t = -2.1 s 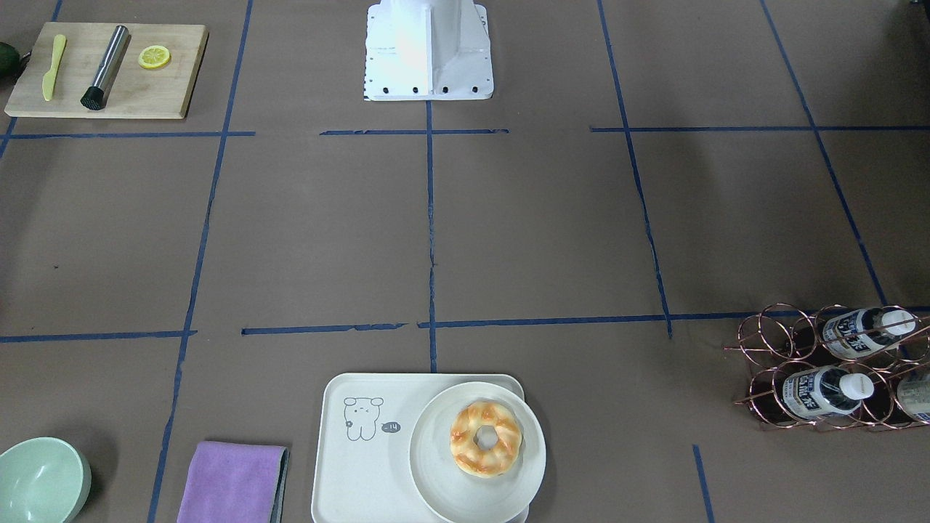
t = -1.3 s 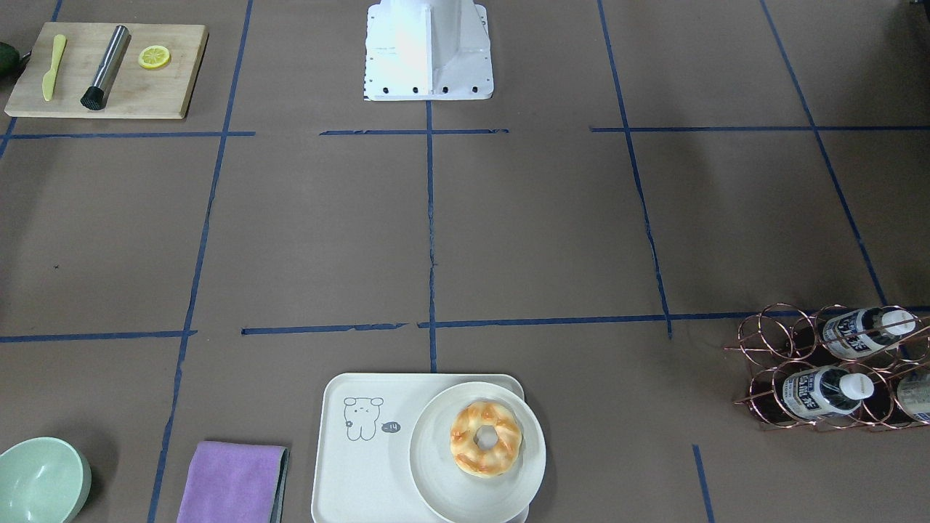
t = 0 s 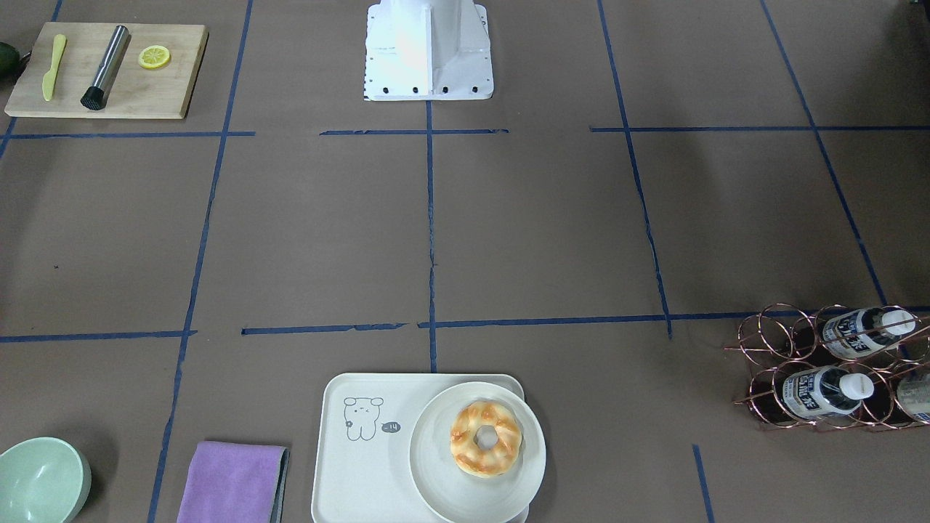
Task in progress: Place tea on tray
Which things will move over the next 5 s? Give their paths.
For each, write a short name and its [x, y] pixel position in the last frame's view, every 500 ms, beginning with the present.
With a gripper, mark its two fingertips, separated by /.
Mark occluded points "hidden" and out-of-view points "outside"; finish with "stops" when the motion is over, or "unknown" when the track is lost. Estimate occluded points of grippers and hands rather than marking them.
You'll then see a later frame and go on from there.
robot's left gripper: outside outside outside outside outside/[901, 174] outside/[876, 222] outside/[900, 274] [917, 305]/[856, 302] [904, 308]/[849, 307] [905, 311]/[850, 310] [917, 316]/[862, 315]

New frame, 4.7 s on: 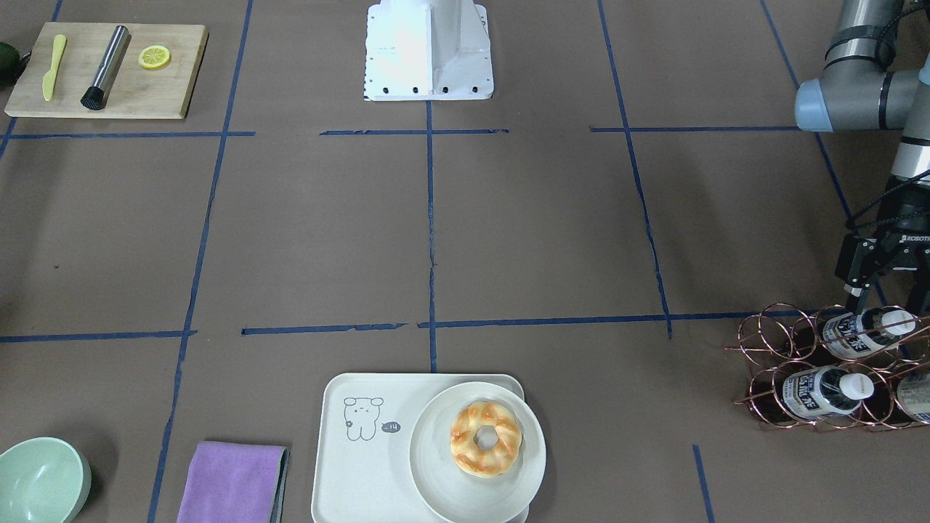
dark tea bottle with white cap: [853, 334] [853, 334] [853, 334] [853, 334] [853, 334] [859, 331] [867, 327] [875, 323] [890, 312] [898, 282] [892, 236]
robot's left gripper: [908, 313]/[853, 312] [922, 317]/[868, 317] [926, 326]/[875, 327] [924, 329]/[876, 330] [922, 331]/[878, 331] [919, 335]/[896, 336] outside/[927, 335] outside/[928, 324] outside outside outside

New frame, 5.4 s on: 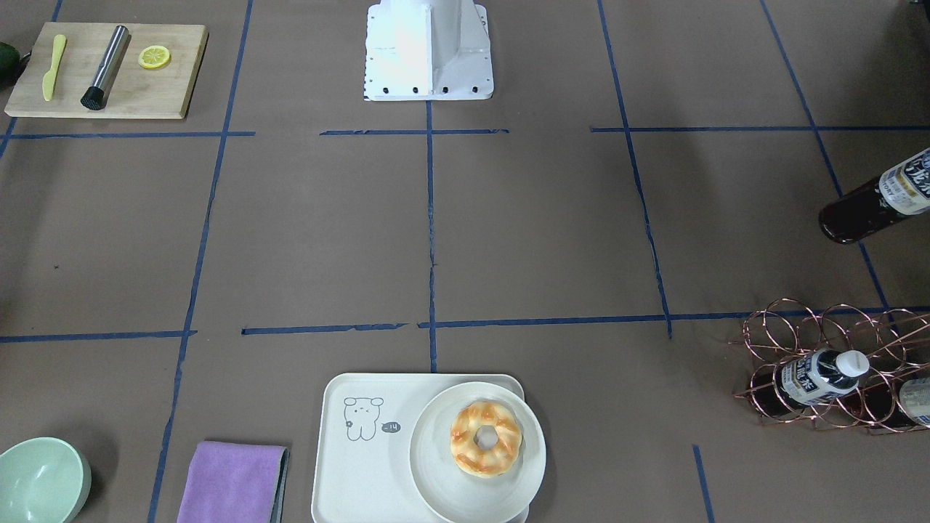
dark tea bottle with white cap: [886, 199] [785, 189] [667, 187] [536, 193] [468, 228] [447, 244] [442, 249] [437, 245] [433, 240] stops
robot's left gripper: outside [873, 159]/[850, 158] [710, 161]/[687, 162] [565, 165]/[542, 166] [489, 205]/[465, 206] [462, 233]/[439, 236] [459, 232]/[437, 234] [454, 228]/[432, 230] [450, 224]/[426, 226] [468, 208]/[404, 214] [475, 181]/[408, 181]

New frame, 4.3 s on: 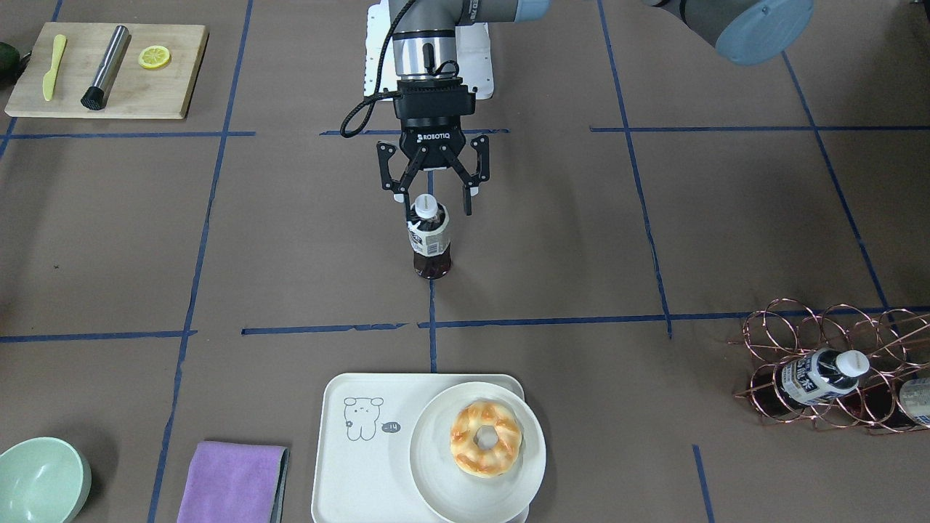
robot's left gripper: [463, 217]/[413, 221] [466, 195]/[400, 198] [511, 182]/[442, 181] [613, 194]/[546, 195] [724, 179]/[659, 181] [842, 161]/[775, 163] [911, 149]/[844, 152] outside/[884, 147] outside/[892, 149] stops
robot's right gripper: outside outside outside outside [90, 201]/[19, 214] [238, 192]/[171, 200] [365, 158]/[298, 162] [452, 168]/[388, 167] [461, 188]/[398, 185] [466, 212]/[407, 209] [463, 216]/[412, 214]

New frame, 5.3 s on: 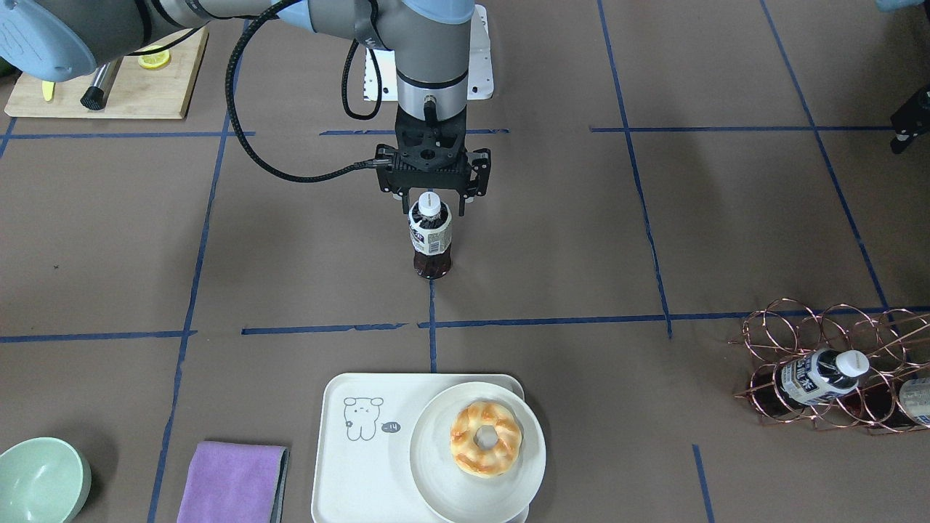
dark tea bottle with white cap: [430, 238] [430, 238] [428, 240] [423, 245] [416, 251] [379, 336] [343, 419] [346, 431] [349, 443] [353, 447] [358, 448]
robot's right gripper: [459, 213]/[409, 211] [451, 212]/[406, 209] [447, 213]/[409, 211] [440, 212]/[418, 211] [423, 222]/[398, 220] [367, 301]/[338, 299] [335, 396]/[307, 394] [331, 424]/[303, 423] [341, 432]/[313, 430] stops

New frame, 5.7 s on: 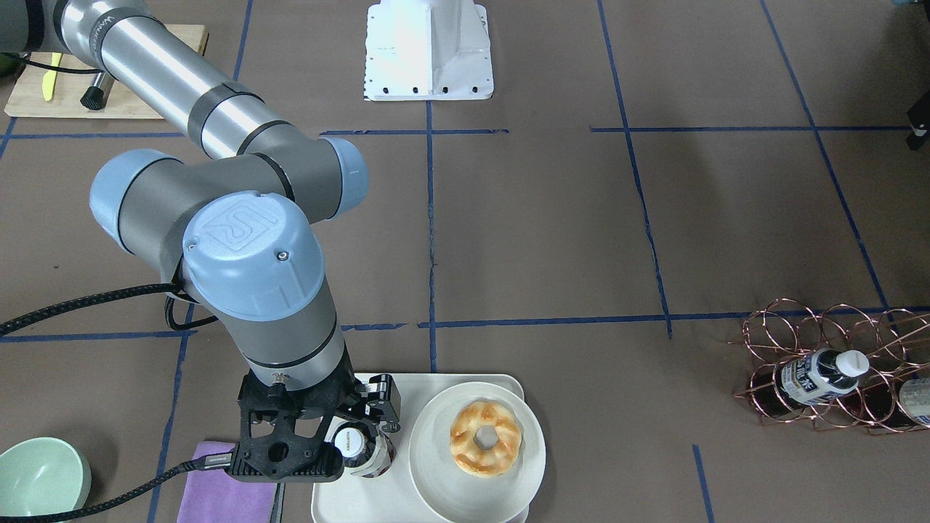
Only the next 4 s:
robot's left gripper: outside/[910, 145] outside/[912, 145] outside/[915, 141] outside outside outside outside outside outside
robot's right gripper: [371, 426]/[294, 426] [326, 368]/[245, 370] [169, 258]/[86, 267] outside outside outside outside outside outside

